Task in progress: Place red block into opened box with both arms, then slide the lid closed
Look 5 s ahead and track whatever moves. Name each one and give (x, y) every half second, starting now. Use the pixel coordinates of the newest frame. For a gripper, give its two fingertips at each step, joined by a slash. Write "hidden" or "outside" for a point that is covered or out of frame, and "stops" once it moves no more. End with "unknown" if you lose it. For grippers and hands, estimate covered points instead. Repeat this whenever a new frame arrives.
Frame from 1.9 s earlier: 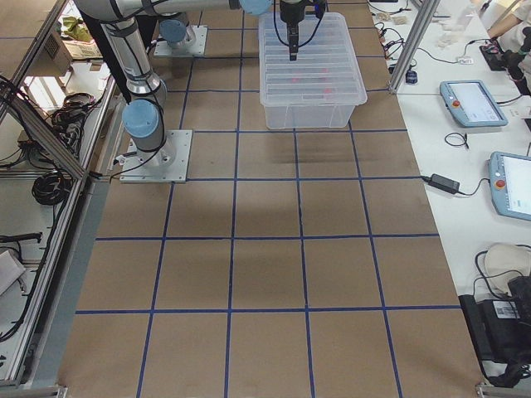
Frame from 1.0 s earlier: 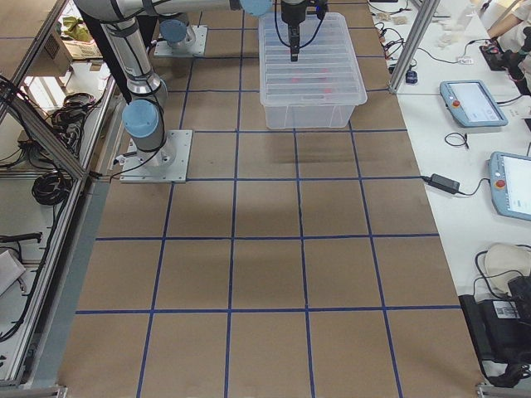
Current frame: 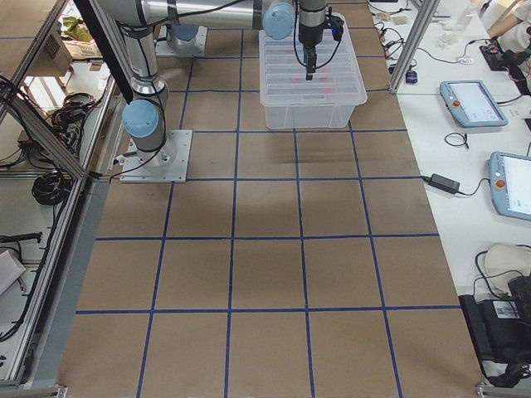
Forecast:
clear ribbed plastic lid: (309, 58) (309, 58) (309, 59) (310, 68) (311, 78) (313, 87) (312, 95) stops
right gripper: (309, 80)/(309, 78) (316, 100)/(317, 97) (322, 118)/(324, 115) (324, 131)/(326, 128) (326, 144)/(328, 140) (328, 157)/(330, 153) (326, 167)/(329, 162) (327, 166)/(329, 162) (327, 156)/(328, 152) (318, 122)/(319, 119) (303, 87)/(303, 85)

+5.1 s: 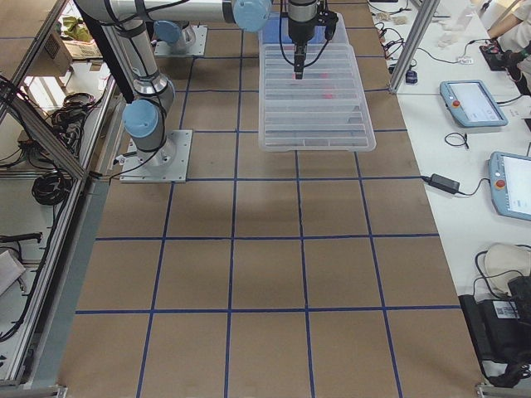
clear ribbed plastic lid: (312, 97) (312, 97) (312, 97) (312, 97) (312, 97) (312, 97) (312, 97) (312, 97) (312, 96) (312, 91) (311, 80)
right gripper: (299, 79)/(299, 76) (296, 72)/(296, 70) (294, 66)/(294, 64) (294, 66)/(294, 64) (297, 72)/(297, 70) (300, 81)/(300, 78) (304, 97)/(305, 94) (313, 146)/(315, 143) (321, 181)/(324, 177) (323, 169)/(326, 165) (323, 154)/(326, 149)

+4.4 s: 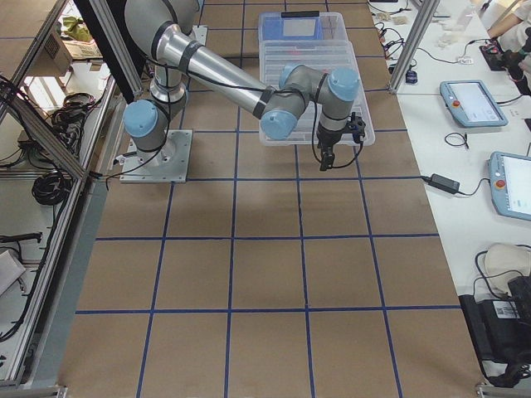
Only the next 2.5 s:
clear ribbed plastic lid: (312, 92) (311, 81) (310, 70) (309, 61) stops
right gripper: (323, 171)/(326, 167) (323, 156)/(326, 151) (324, 140)/(327, 136) (323, 123)/(325, 119) (316, 100)/(317, 97) (309, 77)/(309, 74)

